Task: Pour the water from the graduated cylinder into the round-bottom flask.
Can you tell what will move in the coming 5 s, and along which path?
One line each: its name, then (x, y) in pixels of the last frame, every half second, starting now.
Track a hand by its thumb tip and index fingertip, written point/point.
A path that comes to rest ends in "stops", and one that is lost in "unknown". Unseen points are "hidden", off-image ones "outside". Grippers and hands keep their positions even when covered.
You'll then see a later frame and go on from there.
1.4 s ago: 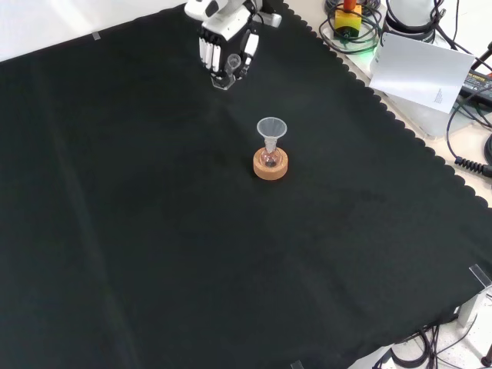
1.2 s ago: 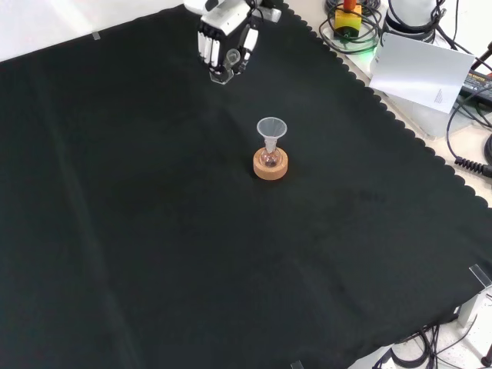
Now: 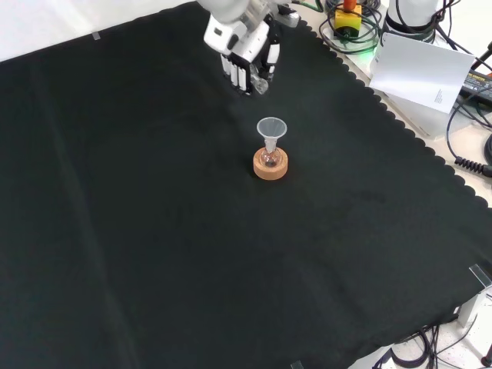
clear graduated cylinder: (253, 78) (265, 80) (265, 81) (264, 82) (262, 83) (261, 84) (263, 91) stops
five-fingered robot hand: (268, 78)/(249, 91) (278, 79)/(261, 95) (278, 80)/(261, 96) (276, 81)/(258, 97) (274, 81)/(256, 97) (274, 82)/(255, 98) (274, 87)/(256, 104) stops

